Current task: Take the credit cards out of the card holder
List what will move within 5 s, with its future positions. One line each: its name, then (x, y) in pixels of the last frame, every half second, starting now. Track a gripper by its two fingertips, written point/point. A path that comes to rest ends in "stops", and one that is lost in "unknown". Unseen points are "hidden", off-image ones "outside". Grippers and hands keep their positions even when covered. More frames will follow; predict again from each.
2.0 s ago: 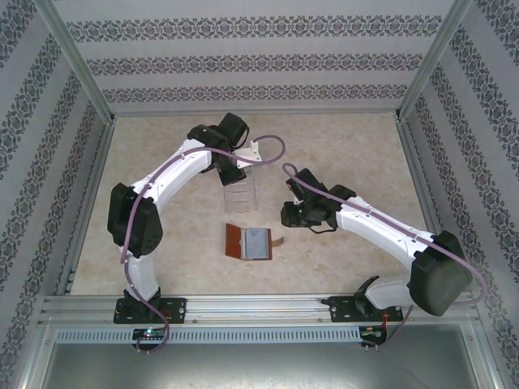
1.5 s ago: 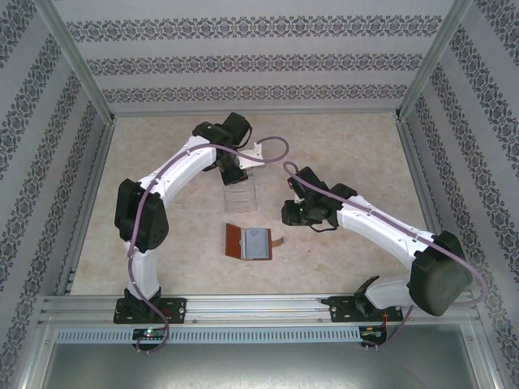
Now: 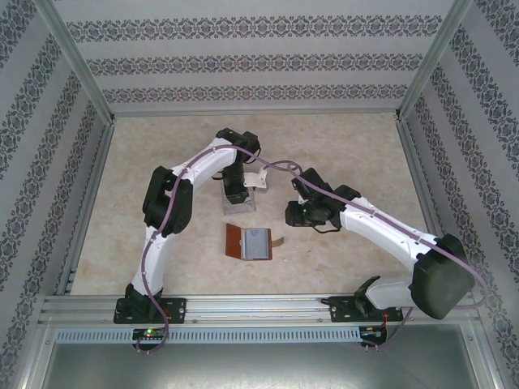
robot's left gripper: (237, 202)/(237, 204) (238, 195)/(239, 199) (236, 190)/(237, 194) (237, 177)/(239, 180) (236, 177)/(240, 180) (240, 190)/(245, 191) (248, 216)/(254, 216) (252, 233)/(258, 233) (258, 242)/(264, 241) (259, 244)/(265, 243) (244, 242)/(254, 242)
robot's right gripper: (290, 218)/(297, 218) (291, 217)/(298, 217) (291, 217)/(298, 217) (291, 217)/(298, 217) (287, 220)/(294, 220) (279, 219)/(286, 219) (272, 222)/(279, 222) (267, 223)/(275, 223) (279, 234)/(285, 234) stops

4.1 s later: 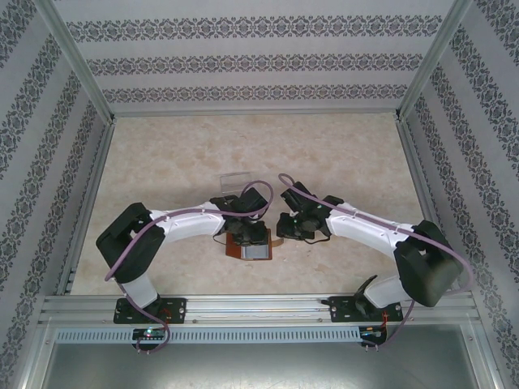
brown leather card holder: (249, 243) (246, 244) (244, 244) (242, 245) (240, 246) stops
robot's left gripper: (260, 243)/(265, 243) (257, 244)/(264, 243) (241, 242)/(252, 242) (234, 241)/(245, 242) (228, 241)/(237, 243) (223, 250)/(226, 251) (219, 249)/(228, 250) (213, 253)/(221, 254) (211, 243)/(222, 246) (228, 235)/(236, 236) (234, 240)/(240, 239)
robot's right gripper: (280, 233)/(286, 234) (280, 232)/(286, 233) (280, 232)/(286, 233) (279, 231)/(286, 232) (276, 229)/(282, 230) (265, 237)/(272, 238) (270, 240)/(277, 241) (272, 241)/(279, 242) (273, 242)/(280, 242) (270, 238)/(276, 238) (258, 235)/(265, 236)

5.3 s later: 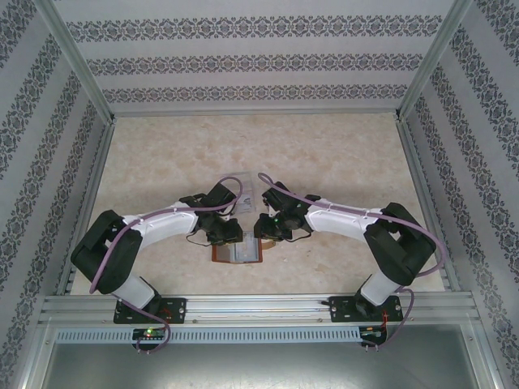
robot's right gripper: (257, 236)/(263, 237) (255, 235)/(261, 236) (254, 233)/(260, 235) (251, 235)/(257, 236) (247, 236)/(253, 238) (249, 238)/(256, 240) (250, 236)/(256, 237) (246, 237)/(252, 239) (249, 238)/(255, 240) (253, 238)/(259, 239) (248, 237)/(254, 238)

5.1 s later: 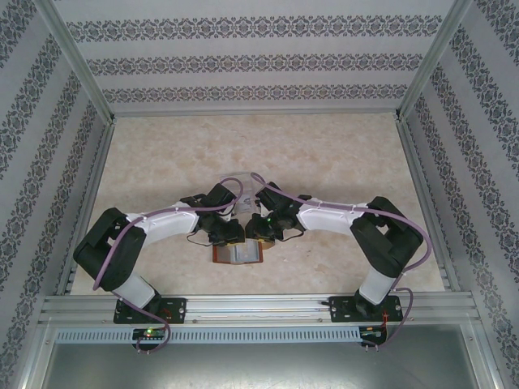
reddish credit card: hidden hidden hidden hidden hidden hidden hidden (240, 244) (239, 242) (235, 237) (234, 234)
robot's left gripper: (238, 243)/(243, 242) (236, 243)/(242, 241) (238, 239)/(242, 238) (238, 243)/(241, 242) (237, 243)/(240, 243) (235, 244)/(239, 243) (233, 241)/(239, 240) (232, 244)/(239, 242) (236, 243)/(238, 243) (233, 242)/(234, 242) (229, 242)/(229, 242)
robot's right gripper: (247, 237)/(253, 239) (248, 238)/(254, 239) (250, 235)/(256, 237) (248, 239)/(253, 240) (249, 239)/(255, 241) (250, 239)/(256, 241) (253, 240)/(259, 242) (254, 241)/(260, 242) (254, 241)/(261, 242) (257, 241)/(264, 242) (258, 240)/(265, 241)

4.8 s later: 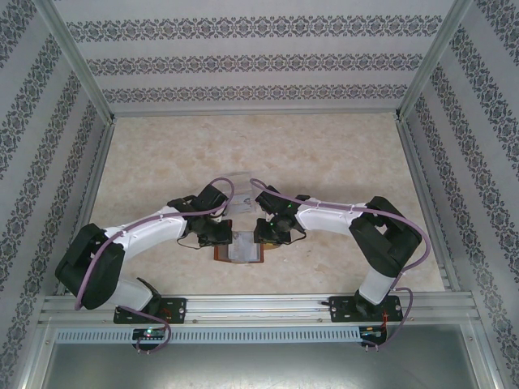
reddish credit card: (233, 235) (235, 233) (236, 233) (234, 231) (232, 228) (236, 229) (240, 223) (242, 213) (244, 203) (243, 194) (241, 186)
robot's left gripper: (229, 242)/(230, 242) (234, 241)/(235, 241) (235, 241)/(236, 241) (230, 239)/(230, 239) (226, 238)/(226, 237) (234, 241)/(236, 241) (238, 242)/(239, 242) (239, 226)/(240, 226) (245, 207)/(245, 208) (240, 190)/(240, 190) (241, 187)/(242, 187)
robot's right gripper: (258, 241)/(265, 242) (250, 235)/(256, 236) (246, 239)/(253, 241) (251, 240)/(258, 241) (252, 240)/(258, 241) (252, 239)/(259, 239) (253, 238)/(260, 238) (265, 222)/(272, 223) (276, 217)/(283, 219) (280, 220)/(287, 221) (282, 221)/(289, 223)

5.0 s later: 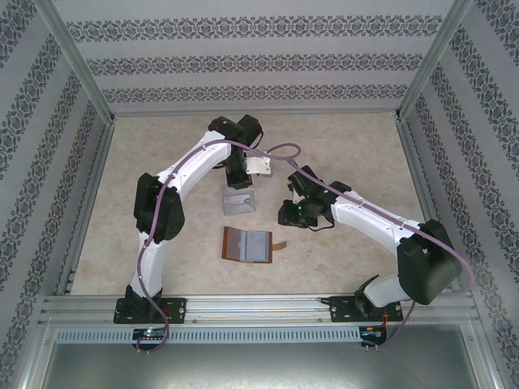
reddish credit card: (241, 186) (237, 191) (236, 200) (236, 202) (236, 202) hidden hidden hidden hidden hidden hidden
robot's left gripper: (241, 186)/(242, 187) (236, 193)/(236, 193) (236, 202)/(236, 203) (239, 188)/(240, 194) (239, 179)/(245, 183) (248, 205)/(254, 205) (261, 237)/(266, 237) (262, 244)/(270, 243) (248, 242)/(258, 243) (232, 241)/(243, 244) (224, 249)/(232, 251)
robot's right gripper: (282, 221)/(289, 222) (284, 223)/(291, 225) (284, 224)/(291, 225) (284, 223)/(291, 225) (274, 228)/(281, 229) (273, 237)/(280, 238) (279, 245)/(286, 246) stops

